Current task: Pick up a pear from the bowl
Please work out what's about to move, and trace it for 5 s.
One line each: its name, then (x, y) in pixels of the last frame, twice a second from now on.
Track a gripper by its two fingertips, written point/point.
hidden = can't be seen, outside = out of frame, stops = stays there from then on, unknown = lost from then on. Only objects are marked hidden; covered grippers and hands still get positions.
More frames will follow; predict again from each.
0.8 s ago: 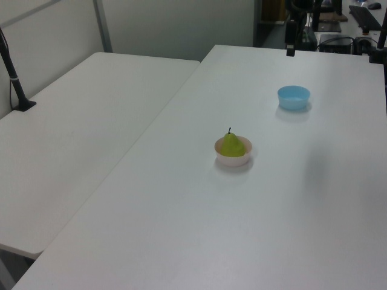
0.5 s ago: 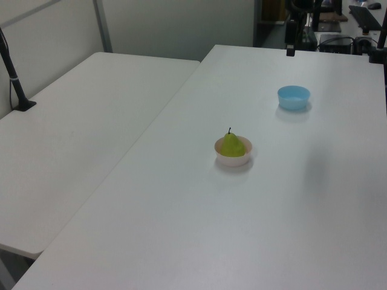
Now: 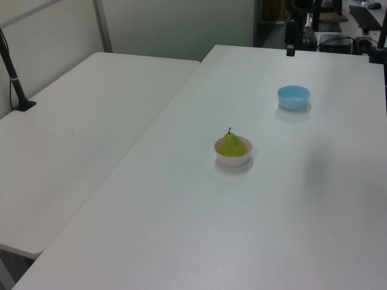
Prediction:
black robot gripper: (290, 55)/(288, 43) (290, 55)/(288, 43) (290, 55)/(288, 43) (290, 55)/(288, 43) (290, 55)/(288, 43) (291, 56)/(289, 44) (284, 60)/(283, 48) (272, 73)/(271, 59) (262, 89)/(262, 74) (253, 101)/(254, 87) (245, 116)/(246, 101)

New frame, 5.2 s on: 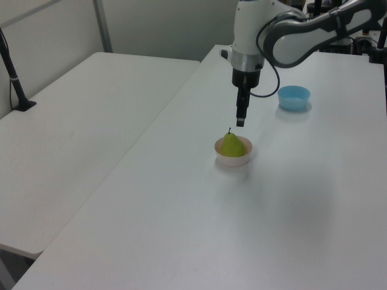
green pear: (232, 147) (232, 147) (232, 147) (232, 147) (231, 145) (228, 139) (232, 123) (235, 107) (238, 104) (239, 113) (239, 114)
black robot gripper: (240, 126)/(242, 109) (235, 141)/(236, 124) (235, 150)/(236, 133) (233, 155)/(235, 140) (232, 155)/(234, 142) (230, 147)/(232, 135) (233, 132)/(235, 120) (235, 114)/(237, 104) (237, 112)/(239, 101) (238, 120)/(239, 109) (239, 108)/(241, 96)

